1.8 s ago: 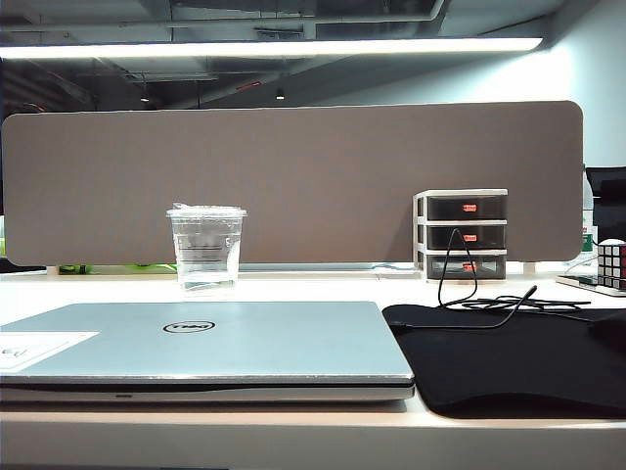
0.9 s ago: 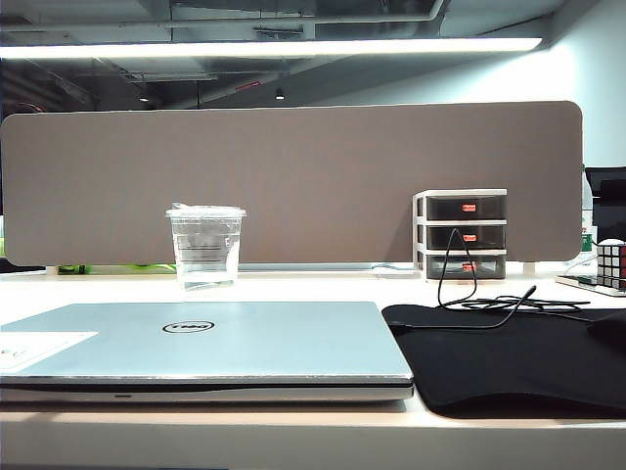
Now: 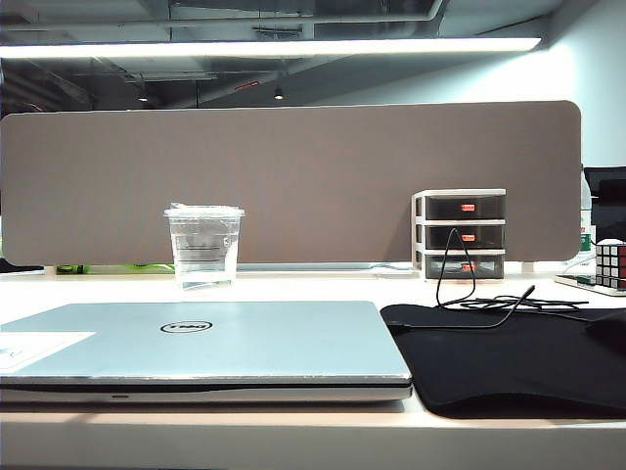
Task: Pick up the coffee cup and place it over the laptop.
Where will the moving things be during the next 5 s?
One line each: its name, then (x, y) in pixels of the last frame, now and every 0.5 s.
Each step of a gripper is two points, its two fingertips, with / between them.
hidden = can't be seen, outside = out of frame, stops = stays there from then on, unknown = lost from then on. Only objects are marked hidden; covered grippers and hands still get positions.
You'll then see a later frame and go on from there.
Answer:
robot's left gripper: outside outside outside (52, 133)/(105, 112) (116, 200)/(157, 187) (138, 249)/(176, 244) (169, 269)/(202, 266) (191, 263)/(222, 262) (203, 262)/(232, 262) (203, 250)/(233, 252) (211, 251)/(224, 250)

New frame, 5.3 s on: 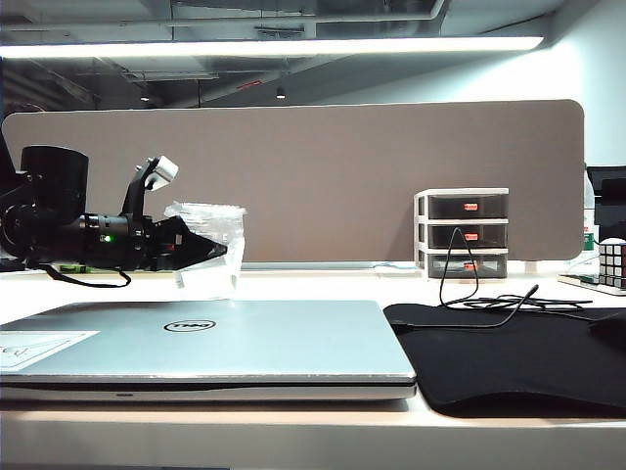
clear plastic lidded cup: (206, 250) (191, 219) (160, 216) (154, 234) (155, 246) stops
robot's left gripper: (213, 249)/(227, 248) (199, 211)/(215, 207) (175, 201)/(191, 193) (165, 244)/(184, 238) (158, 247)/(191, 238) (135, 276)/(172, 270) (69, 232)/(118, 224) (65, 143)/(85, 129) (48, 102)/(51, 100) outside outside

